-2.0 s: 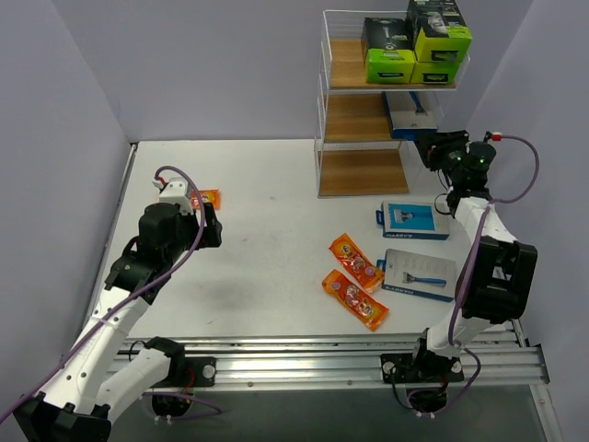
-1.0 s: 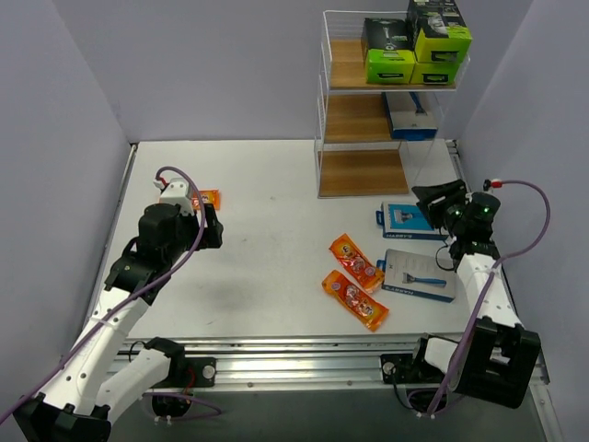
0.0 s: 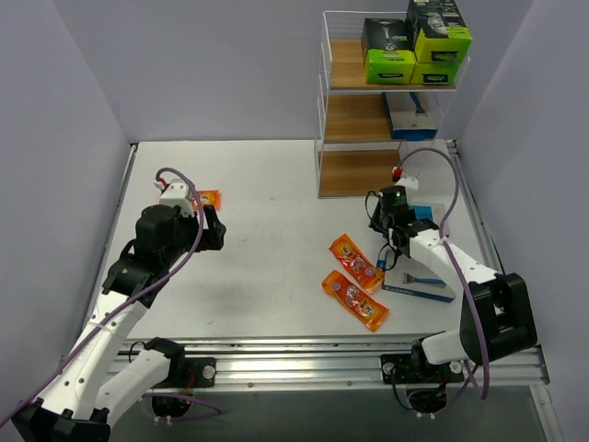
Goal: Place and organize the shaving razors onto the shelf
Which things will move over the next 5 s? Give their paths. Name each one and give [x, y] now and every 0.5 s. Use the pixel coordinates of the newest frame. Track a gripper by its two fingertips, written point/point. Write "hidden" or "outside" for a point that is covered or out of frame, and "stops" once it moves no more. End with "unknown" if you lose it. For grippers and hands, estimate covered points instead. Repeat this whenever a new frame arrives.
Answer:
blue razor box: [414, 221] [414, 221] [414, 221] [414, 221] [414, 221] [414, 221] [414, 221] [414, 221] [414, 221] [414, 223] [384, 223]
robot's right gripper: [376, 218]/[379, 219] [375, 217]/[378, 217] [372, 218]/[375, 218] [372, 216]/[374, 216] [378, 216]/[381, 216] [380, 215]/[383, 215] [377, 214]/[381, 213] [375, 215]/[379, 215] [377, 217]/[380, 217] [384, 217]/[384, 217] [361, 205]/[361, 205]

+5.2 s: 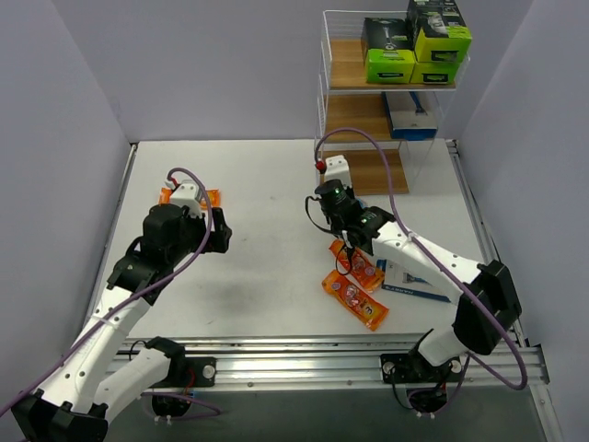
blue razor box: [367, 222] [299, 241] [274, 270] [273, 271] [273, 271] [273, 271] [273, 271] [273, 271] [268, 267] [255, 270] [248, 273]
robot's left gripper: [199, 228]/[231, 231] [173, 227]/[208, 224] [164, 229]/[200, 224] [176, 229]/[211, 227] [181, 229]/[215, 228] [182, 228]/[216, 227] [183, 228]/[216, 228] stops
robot's right gripper: [338, 204]/[338, 204] [279, 238]/[279, 238] [252, 296]/[258, 281] [270, 278]/[281, 272] [277, 264]/[293, 263] [252, 248]/[269, 248] [260, 250]/[277, 248] [284, 266]/[302, 266] [270, 256]/[288, 256] [236, 254]/[250, 250] [258, 233]/[274, 232]

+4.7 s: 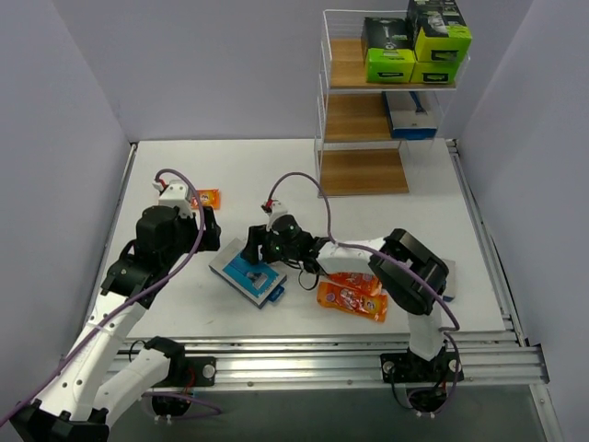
blue razor box: [248, 273] [248, 273] [248, 273] [248, 273] [248, 273] [248, 273] [247, 271] [245, 270] [244, 269] [251, 259] [269, 251]
robot's right gripper: [242, 255]/[257, 251] [272, 250]/[286, 252] [275, 279]/[285, 283] [275, 288]/[283, 291] [275, 295]/[281, 298] [273, 297]/[277, 299] [272, 293]/[275, 295] [273, 288]/[275, 290] [274, 284]/[274, 284] [275, 269]/[275, 269] [284, 254]/[284, 254]

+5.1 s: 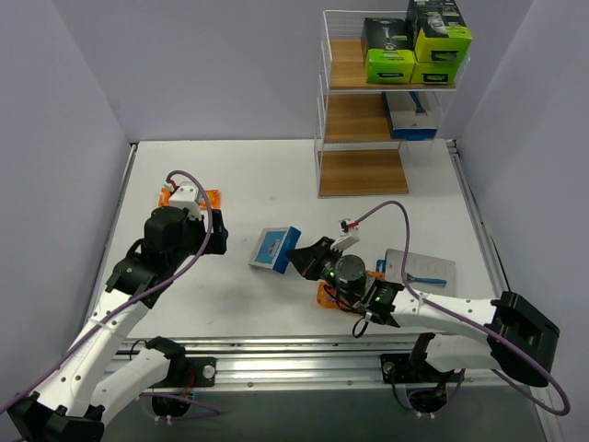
blue razor box: [274, 250] [322, 230] [358, 199] [377, 163] [372, 145] [367, 126] [363, 115] [361, 112] [361, 118] [362, 129] [363, 135]
robot's right gripper: [288, 251]/[288, 251] [323, 230]/[323, 230] [360, 197]/[360, 197] [374, 153]/[374, 153] [373, 131]/[373, 131] [364, 119]/[364, 119] [363, 110]/[363, 110] [363, 107]/[363, 107] [366, 120]/[366, 120] [376, 146]/[376, 146] [376, 160]/[376, 160]

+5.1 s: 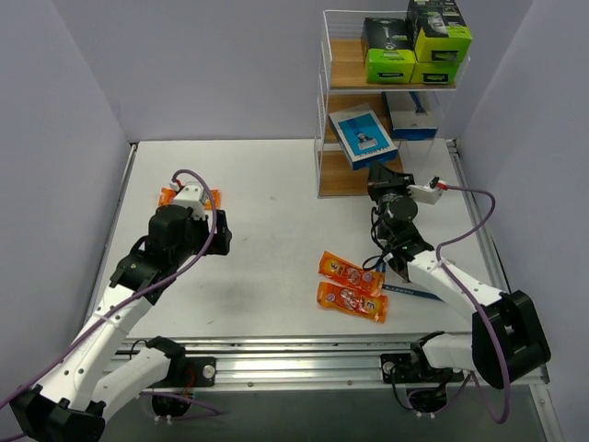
blue razor box: [364, 136] [360, 137] [361, 130] [361, 123] [364, 119] [366, 115] stops
robot's right gripper: [374, 161]/[374, 161] [367, 165]/[367, 165] [367, 156]/[367, 156] [363, 147]/[363, 147] [366, 142]/[366, 142] [366, 139]/[366, 139] [368, 136]/[368, 136] [369, 136]/[369, 136] [368, 135]/[368, 135] [369, 134]/[369, 135] [370, 129]/[371, 138]

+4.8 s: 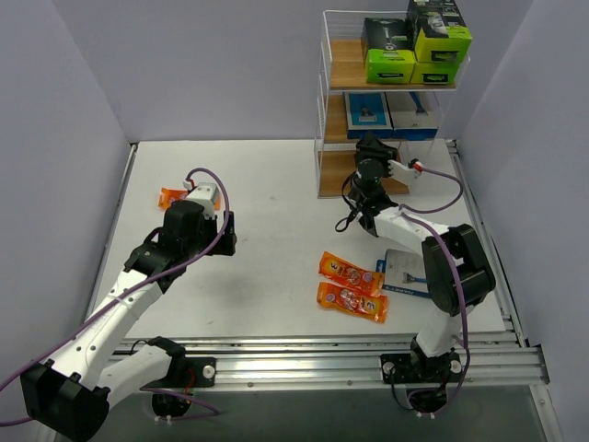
orange razor pack: [352, 274] [352, 274] [352, 274] [352, 274] [351, 274] [350, 274] [347, 274] [345, 273] [341, 266] [338, 259] [337, 258]
robot's right gripper: [370, 132]/[370, 136] [373, 128]/[375, 142] [386, 141]/[390, 156] [377, 195]/[395, 212] [356, 248]/[375, 256] [351, 277]/[373, 285] [342, 290]/[367, 298] [330, 276]/[355, 283] [305, 240]/[328, 244] [347, 235]/[358, 238] [373, 259]/[380, 260]

